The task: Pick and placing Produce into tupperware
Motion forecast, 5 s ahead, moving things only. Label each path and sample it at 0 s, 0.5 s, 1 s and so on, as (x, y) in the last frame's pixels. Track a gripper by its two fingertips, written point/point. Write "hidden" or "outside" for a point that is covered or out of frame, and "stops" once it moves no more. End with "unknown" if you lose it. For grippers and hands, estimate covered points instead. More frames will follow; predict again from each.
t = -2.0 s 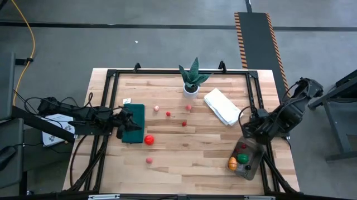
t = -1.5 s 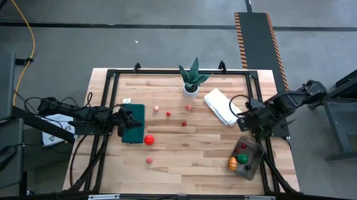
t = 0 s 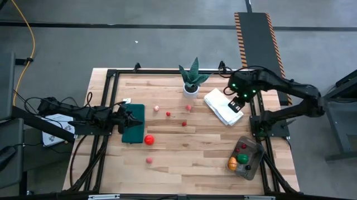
robot's right gripper: (236, 105)/(239, 102) (225, 104)/(227, 101) (217, 105)/(220, 102) (214, 106)/(217, 103) (210, 107)/(213, 104) (206, 106)/(208, 103) (202, 108)/(204, 105) (198, 106)/(200, 103) (196, 106)/(198, 104) (196, 106)/(198, 104) (196, 109)/(198, 106)

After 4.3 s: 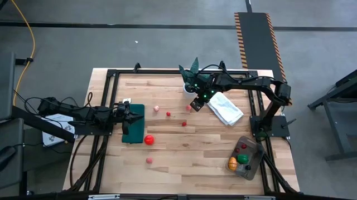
robot's right gripper: (196, 106)/(198, 103) (196, 107)/(198, 104) (191, 108)/(194, 105) (189, 107)/(192, 105) (191, 110)/(195, 108) (191, 105)/(195, 104) (191, 108)/(195, 107) (189, 111)/(193, 110) (185, 113)/(193, 110) (185, 111)/(192, 110) (186, 108)/(193, 107)

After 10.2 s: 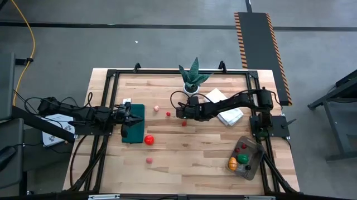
small pink round fruit: hidden hidden hidden hidden hidden (191, 108) (195, 109) (214, 110) (231, 115) hidden hidden
robot's right gripper: (184, 108)/(188, 108) (184, 108)/(188, 107) (183, 107)/(187, 106) (185, 106)/(189, 105) (188, 106)/(191, 105) (190, 108)/(193, 107) (195, 110)/(197, 109) (214, 111)/(216, 109) (232, 115)/(233, 113) (245, 124)/(247, 122) (249, 126)/(252, 125)

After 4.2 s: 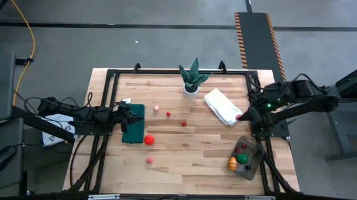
small pink round fruit: (239, 117) hidden hidden hidden hidden hidden (240, 144) hidden hidden hidden hidden
robot's right gripper: (238, 119)/(240, 118) (249, 126)/(251, 124) (249, 129)/(252, 127) (245, 136)/(249, 133) (243, 147)/(247, 144) (245, 156)/(250, 153) (243, 162)/(248, 159) (241, 164)/(246, 162) (242, 163)/(247, 161) (241, 163)/(248, 160) (233, 159)/(239, 156)

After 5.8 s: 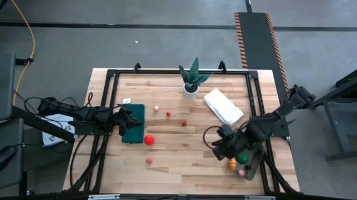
robot's right gripper: (215, 148)/(220, 144) (213, 141)/(217, 136) (211, 135)/(215, 130) (210, 128)/(213, 123) (209, 120)/(212, 115) (205, 114)/(208, 109) (201, 117)/(204, 112) (197, 118)/(200, 113) (194, 119)/(196, 114) (191, 120)/(193, 115) (188, 122)/(190, 117)

